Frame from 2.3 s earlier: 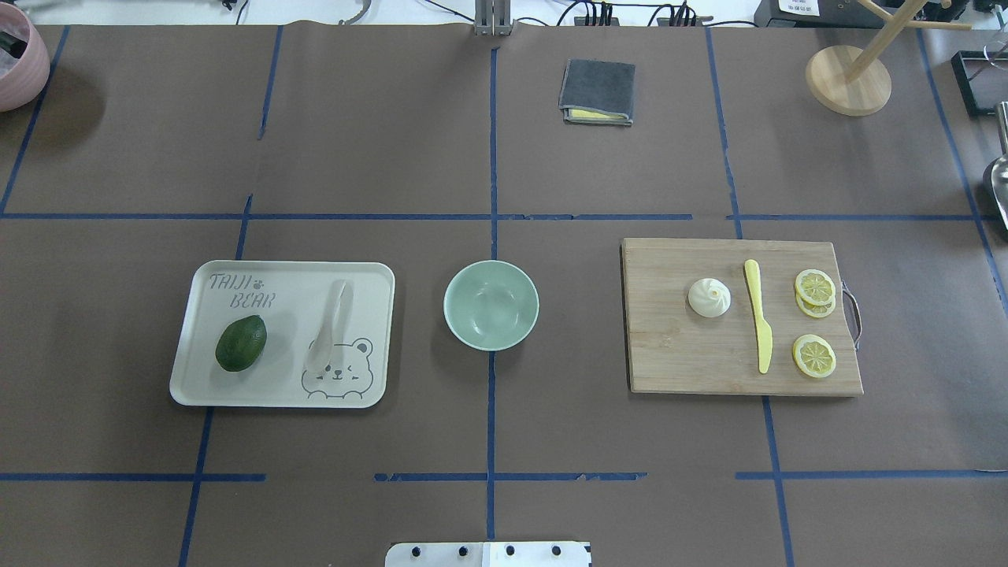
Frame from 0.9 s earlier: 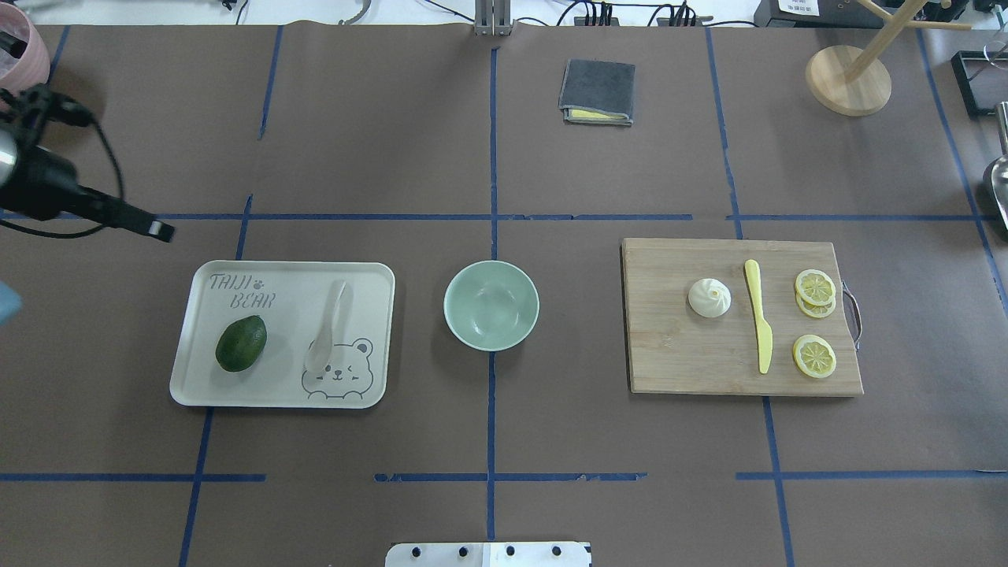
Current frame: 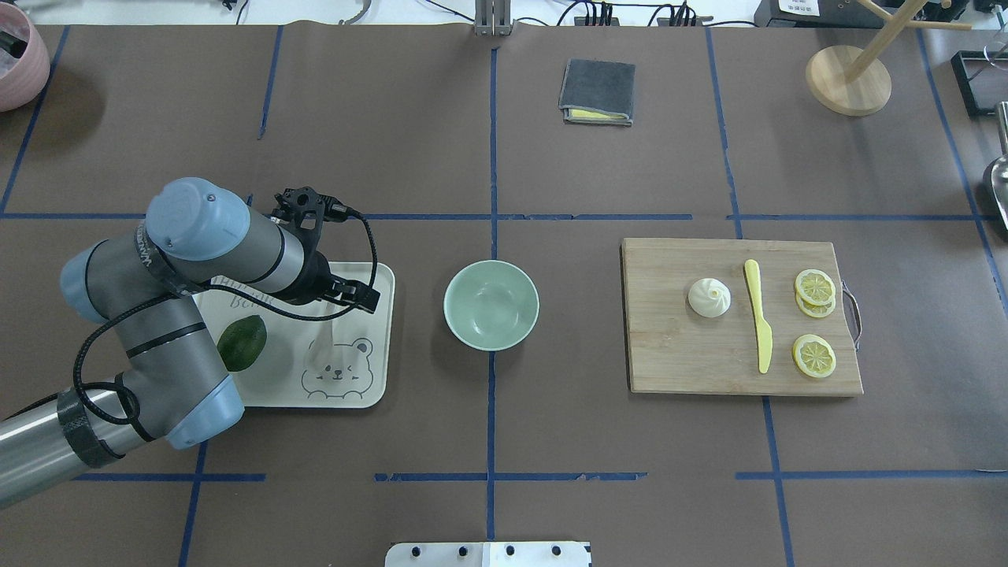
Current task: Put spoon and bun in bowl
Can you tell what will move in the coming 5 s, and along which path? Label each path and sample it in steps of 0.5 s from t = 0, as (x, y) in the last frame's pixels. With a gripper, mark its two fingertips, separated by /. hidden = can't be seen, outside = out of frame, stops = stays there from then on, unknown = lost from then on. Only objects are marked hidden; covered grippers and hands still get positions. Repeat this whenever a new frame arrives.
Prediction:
white ceramic spoon: (329, 328) (329, 328) (326, 334) (335, 324) (396, 303) (482, 290) (492, 291) stops
robot's left gripper: (326, 294)/(373, 305) (318, 287)/(364, 298) (328, 293)/(349, 298) (336, 293)/(346, 295) (396, 261)/(407, 262) (464, 239)/(469, 238) (460, 243)/(486, 239) (387, 208)/(434, 205) (329, 186)/(379, 188) stops
robot's right gripper: outside outside outside outside outside (975, 247)/outside (941, 249)/(990, 251) (793, 227)/(850, 234) (707, 270)/(766, 271) (692, 295)/(750, 291) (692, 304)/(744, 300)

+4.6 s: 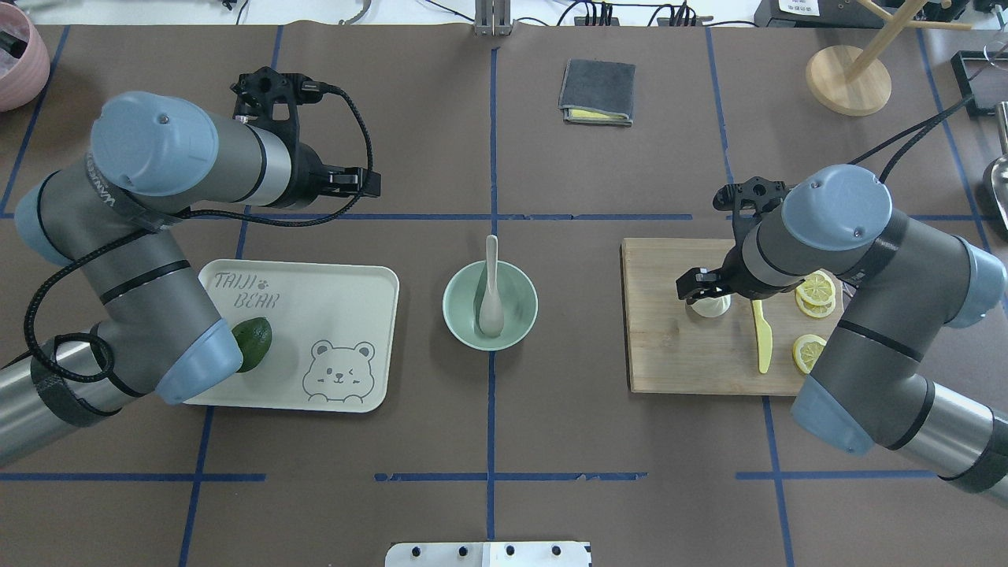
white steamed bun: (709, 298) (709, 298) (706, 298) (702, 295) (679, 277) (598, 280) (518, 283) (486, 292) (482, 300) stops
robot's left gripper: (325, 186)/(375, 188) (323, 186)/(374, 188) (315, 190)/(366, 192) (314, 191)/(365, 193) (313, 190)/(365, 192) (284, 194)/(339, 196) (197, 175)/(260, 182) (182, 167)/(246, 176) (141, 170)/(204, 187) (5, 161)/(62, 190) outside
robot's right gripper: (691, 297)/(749, 293) (693, 305)/(742, 301) (685, 301)/(727, 298) (685, 298)/(723, 295) (662, 279)/(695, 277) (583, 258)/(617, 263) (498, 273)/(535, 283) (463, 289)/(507, 300) (509, 280)/(568, 297) (690, 214)/(751, 231) (913, 215)/(979, 217)

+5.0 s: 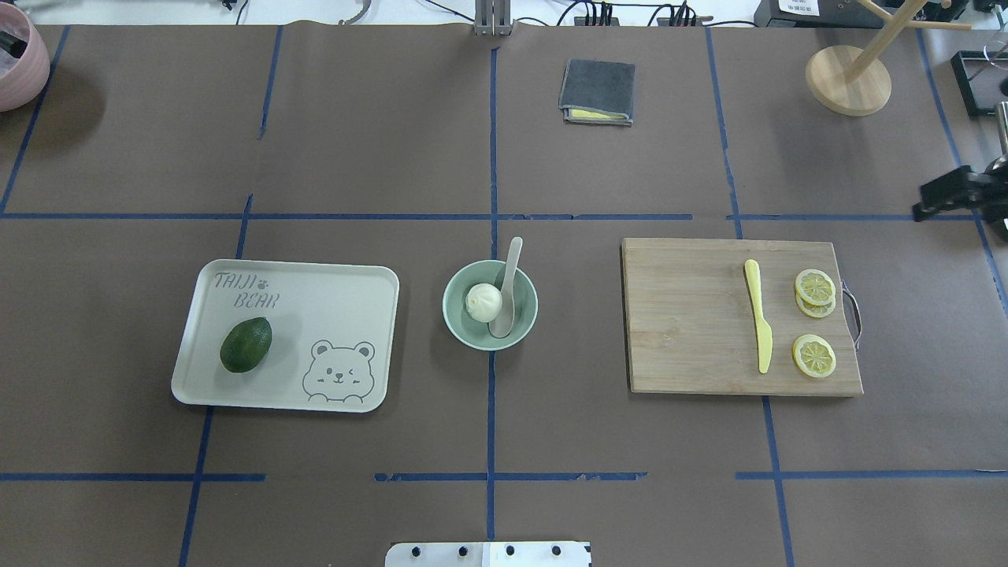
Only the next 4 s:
robot's right gripper: (913, 215)/(979, 217) outside outside outside outside outside outside outside outside

